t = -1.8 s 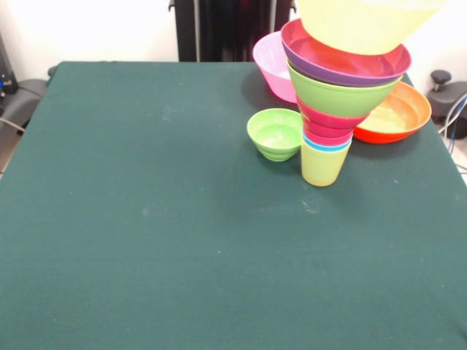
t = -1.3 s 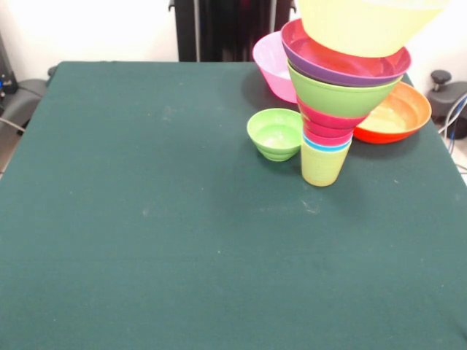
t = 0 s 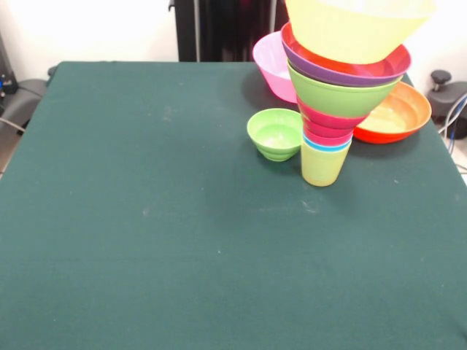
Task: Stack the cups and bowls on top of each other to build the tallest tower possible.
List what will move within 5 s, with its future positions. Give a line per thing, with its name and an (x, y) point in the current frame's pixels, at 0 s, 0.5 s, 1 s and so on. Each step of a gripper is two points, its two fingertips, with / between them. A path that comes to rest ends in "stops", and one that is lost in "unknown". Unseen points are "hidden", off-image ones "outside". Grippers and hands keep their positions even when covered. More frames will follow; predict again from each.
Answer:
gripper: outside outside (290, 1)/(290, 1) (288, 1)/(288, 1) (287, 2)/(287, 2) (290, 2)/(290, 2) (294, 2)/(294, 2) (296, 2)/(296, 2) (291, 2)/(291, 2) (290, 4)/(290, 4) (293, 8)/(293, 8)

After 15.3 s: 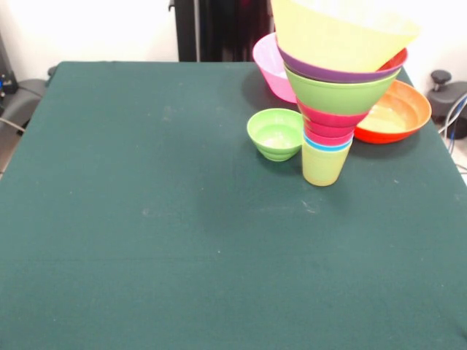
gripper: (279, 12)/(279, 12) (278, 12)/(278, 12) (280, 12)/(280, 12) (286, 12)/(286, 12) (289, 11)/(289, 11) (280, 12)/(280, 12) (273, 12)/(273, 12) (277, 12)/(277, 12) (285, 11)/(285, 11) (282, 12)/(282, 12) (278, 13)/(278, 13)

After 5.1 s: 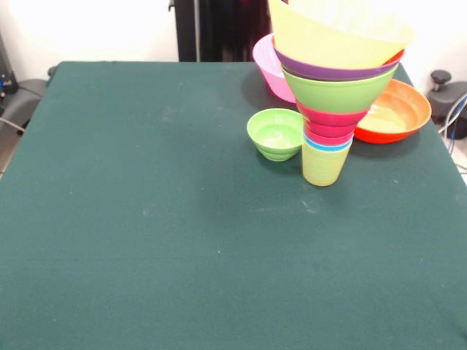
gripper: (279, 13)/(279, 13) (281, 13)/(281, 13) (280, 13)/(280, 13) (288, 11)/(270, 14) (287, 11)/(266, 14) (287, 11)/(265, 14) outside/(245, 3) outside outside outside outside

